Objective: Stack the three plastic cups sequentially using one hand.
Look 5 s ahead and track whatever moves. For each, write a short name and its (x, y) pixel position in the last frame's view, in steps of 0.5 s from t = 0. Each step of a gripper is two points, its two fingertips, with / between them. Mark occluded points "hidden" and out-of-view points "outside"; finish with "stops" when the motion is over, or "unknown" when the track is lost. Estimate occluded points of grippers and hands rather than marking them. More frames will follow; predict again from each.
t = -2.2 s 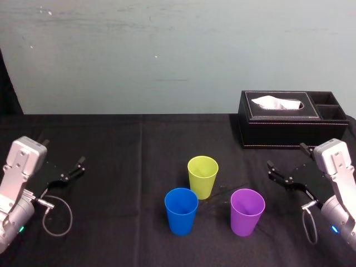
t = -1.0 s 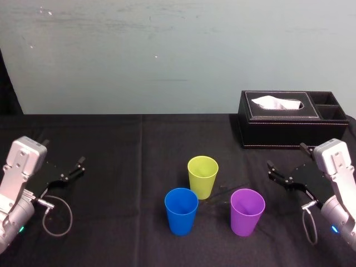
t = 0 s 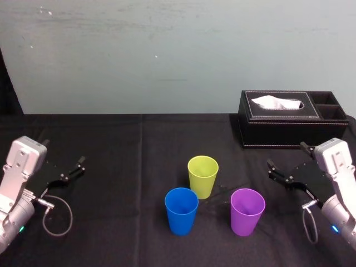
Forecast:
robot's right gripper: (270, 160)/(300, 145) (281, 170)/(313, 154) (286, 222)/(315, 204) (265, 241)/(292, 221) (249, 236)/(276, 217) (241, 230)/(268, 212) (237, 226)/(264, 209) (233, 222)/(260, 205) (229, 219)/(257, 202) (229, 218)/(256, 202) (232, 216)/(252, 204)

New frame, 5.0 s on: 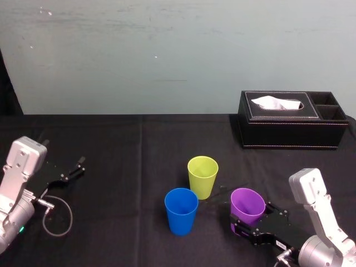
purple plastic cup: (246, 211) (241, 190) (235, 169) (217, 154) (205, 145) (204, 144) (204, 147) (203, 149) (203, 153) (203, 161) (203, 170)
robot's right gripper: (232, 216)/(252, 204) (230, 208)/(250, 196) (221, 175)/(240, 162) (201, 157)/(219, 143) (192, 150)/(210, 137) (191, 149)/(210, 136) (192, 152)/(210, 139) (191, 153)/(209, 141) (191, 157)/(209, 145) (189, 157)/(210, 144) (188, 159)/(212, 142)

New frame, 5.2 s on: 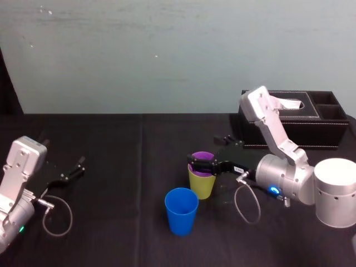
robot's right gripper: (188, 157)/(213, 140) (196, 171)/(220, 150) (212, 214)/(234, 187) (205, 233)/(227, 205) (194, 237)/(215, 211) (187, 235)/(209, 210) (181, 229)/(203, 205) (175, 228)/(198, 204) (169, 226)/(192, 202) (167, 224)/(190, 201) (166, 221)/(189, 198)

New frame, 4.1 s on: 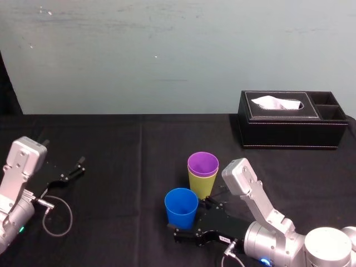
blue plastic cup: (181, 211) (181, 211) (181, 211) (181, 211) (181, 210) (181, 210) (182, 197) (183, 165) (196, 139) (199, 141) (202, 143)
robot's right gripper: (169, 225)/(191, 202) (167, 223)/(190, 200) (166, 220)/(189, 198) (166, 220)/(189, 197) (166, 219)/(187, 198) (168, 216)/(185, 200) (169, 208)/(185, 190) (168, 172)/(185, 155) (186, 141)/(204, 127) (193, 141)/(211, 128) (193, 144)/(211, 132)

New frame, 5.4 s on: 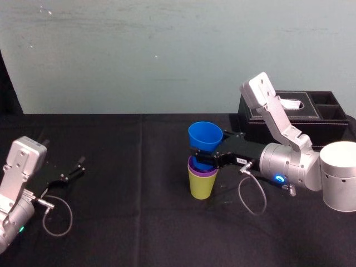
blue plastic cup: (205, 145) (204, 149) (203, 164) (203, 169) stops
robot's right gripper: (192, 149)/(209, 136) (192, 153)/(209, 140) (190, 154)/(211, 139) (189, 154)/(213, 137) (216, 134)/(245, 121) (244, 158)/(277, 151) (243, 164)/(275, 156) stops

